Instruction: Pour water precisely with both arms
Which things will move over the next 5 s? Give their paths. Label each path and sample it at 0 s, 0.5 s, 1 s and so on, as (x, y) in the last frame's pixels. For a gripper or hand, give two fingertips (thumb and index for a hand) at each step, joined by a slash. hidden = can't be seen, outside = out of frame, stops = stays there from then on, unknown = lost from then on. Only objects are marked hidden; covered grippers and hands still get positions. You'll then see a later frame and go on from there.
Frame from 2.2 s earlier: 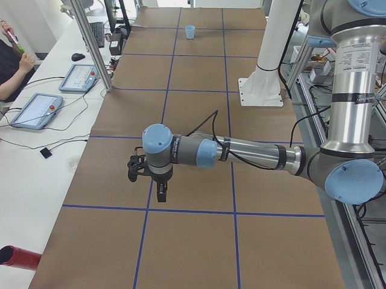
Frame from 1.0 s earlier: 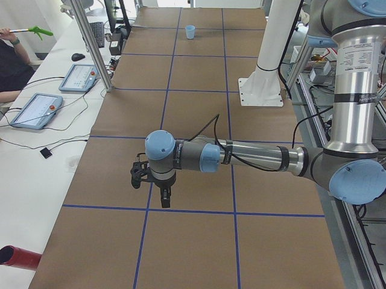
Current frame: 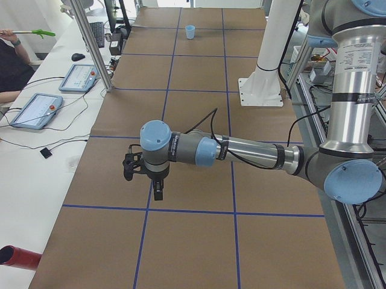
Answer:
pale green bowl: hidden hidden hidden (190, 155) (190, 155) (190, 155) (190, 155) (189, 146) (183, 118) (179, 99) (175, 85)
reacher stick with green handle: (24, 33) (26, 34) (27, 35) (29, 36) (29, 39) (30, 43) (30, 46) (30, 48) (30, 51) stops
hand on the left: (8, 31)/(13, 33) (9, 32)/(13, 33) (9, 33)/(14, 34) (10, 34)/(14, 35) (10, 36)/(14, 37) (11, 39)/(15, 41) (11, 42)/(16, 43) (11, 43)/(16, 46) (9, 44)/(13, 48) stops
hand on the right: (6, 34)/(2, 33) (7, 35)/(3, 34) (8, 36)/(3, 34) (8, 37)/(4, 34) (9, 38)/(4, 37) (11, 40)/(6, 40) (11, 42)/(6, 42) (11, 44)/(6, 44) stops
robot's left gripper: (159, 196)/(159, 175) (158, 181)/(157, 160) (166, 167)/(164, 149) (180, 164)/(177, 149) (188, 164)/(185, 149) (193, 166)/(190, 151) (194, 165)/(193, 161) (197, 156)/(197, 156) (190, 130)/(190, 130) (187, 94)/(186, 94) (182, 86)/(181, 85)

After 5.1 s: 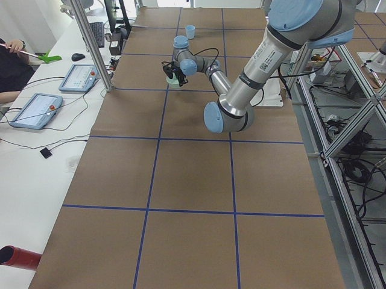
reacher stick with green handle: (30, 54) (29, 51) (29, 49) (29, 47) (29, 47) (29, 47) (29, 46) (29, 46) (28, 45) (27, 41) (27, 41)
hand on the left: (8, 45)/(11, 50) (8, 43)/(12, 49) (8, 42)/(13, 47) (8, 42)/(14, 46) (8, 42)/(14, 46) (8, 42)/(14, 45) (8, 41)/(13, 45) (7, 41)/(12, 44) (6, 40)/(11, 43) (5, 38)/(10, 41) (5, 38)/(10, 40)
hand on the right: (13, 45)/(7, 47) (12, 44)/(6, 45) (11, 43)/(5, 43) (11, 43)/(5, 42) (11, 43)/(5, 42) (11, 42)/(5, 42) (10, 42)/(4, 41) (9, 42)/(4, 41) (8, 41)/(3, 40) stops
robot's left gripper: (181, 87)/(181, 86) (179, 89)/(179, 89) (180, 92)/(178, 89) (179, 89)/(175, 82) (181, 88)/(175, 78) (183, 90)/(176, 80) (184, 91)/(177, 80) (185, 92)/(178, 82) (185, 94)/(179, 84) stops
robot's right gripper: (188, 2)/outside (188, 2)/outside (188, 2)/outside (188, 2)/outside outside (187, 3)/outside (196, 10)/(198, 5) (198, 19)/(200, 14) (199, 26)/(202, 20) (199, 29)/(201, 22) (197, 30)/(199, 22)

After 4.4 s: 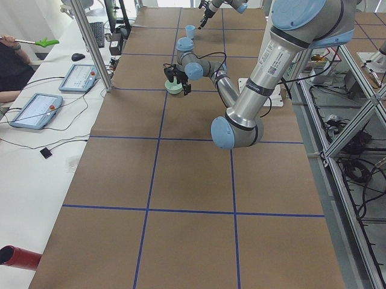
robot's right gripper: (199, 29)/(201, 22) (197, 29)/(199, 22) (196, 31)/(197, 23) (194, 33)/(196, 26) (194, 34)/(195, 27) (193, 35)/(195, 28) (193, 36)/(194, 29) (192, 35)/(194, 28) (190, 35)/(192, 28) stops

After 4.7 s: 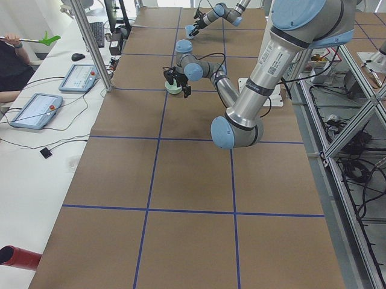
light blue cup: (190, 32) (188, 30) (185, 28) (183, 26) (175, 29) (168, 34) (168, 47) (172, 54) (177, 62) (179, 68) (177, 70)
robot's left gripper: (186, 98)/(179, 88) (185, 98)/(179, 88) (186, 97)/(179, 87) (185, 96)/(178, 86) (183, 100)/(178, 89) (175, 119)/(173, 107) (170, 129)/(170, 117) (170, 134)/(170, 121) (169, 140)/(170, 127) stops
robot's right gripper: (189, 35)/(191, 28) (188, 35)/(190, 28) (186, 35)/(188, 29) (182, 31)/(183, 25) (175, 33)/(174, 28) (167, 40)/(163, 35) (172, 54)/(166, 48) (180, 61)/(173, 55) (185, 69)/(178, 64) (182, 71)/(174, 65) (180, 72)/(172, 66)

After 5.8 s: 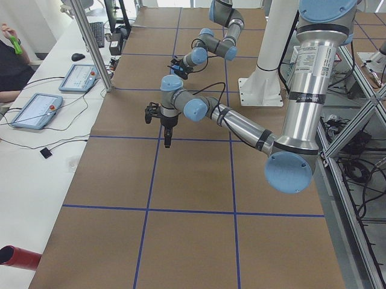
light blue cup: (176, 70) (176, 69) (176, 68) (175, 68) (173, 52) (175, 39) (182, 32) (189, 34) (197, 36) (200, 38) (201, 39)
reacher stick with green handle: (13, 41) (18, 28) (19, 27) (20, 28) (21, 30) (22, 31) (22, 32) stops
hand on the left: (8, 33)/(12, 32) (6, 23)/(4, 20) outside outside outside outside outside outside outside outside outside
hand on the right: (11, 36)/(8, 31) (11, 25)/(7, 21) (11, 21)/(9, 16) (12, 18)/(10, 12) (13, 18)/(11, 14) (13, 19)/(12, 15) (13, 20)/(12, 15) (11, 19)/(9, 15) (10, 19)/(7, 15) (9, 20)/(5, 16) (9, 21)/(5, 18)
robot's right gripper: (182, 70)/(173, 65) (181, 69)/(173, 63) (182, 70)/(174, 64) (179, 71)/(172, 64) (173, 57)/(169, 50) (178, 43)/(176, 37) (184, 32)/(183, 27) (193, 34)/(192, 29) (199, 39)/(198, 34) (200, 41)/(199, 36) (201, 43)/(200, 37)

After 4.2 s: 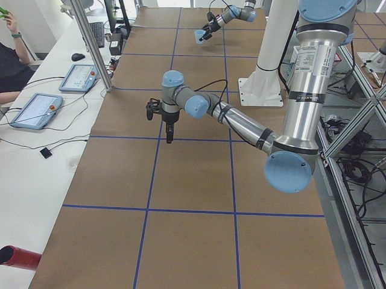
robot's left gripper: (169, 143)/(169, 129) (169, 143)/(169, 130) (169, 143)/(169, 130) (169, 144)/(169, 131) (169, 144)/(169, 131) (169, 143)/(169, 130) (169, 143)/(169, 129) (165, 126)/(165, 113) (168, 96)/(166, 84) (175, 92)/(172, 82) (178, 96)/(175, 87)
robot's right gripper: (199, 40)/(198, 35) (200, 42)/(199, 36) (202, 43)/(200, 37) (202, 44)/(201, 36) (203, 42)/(201, 35) (203, 40)/(200, 33) (200, 36)/(197, 30) (190, 29)/(187, 23) (177, 19)/(175, 12) (172, 15)/(169, 10) (172, 14)/(170, 9)

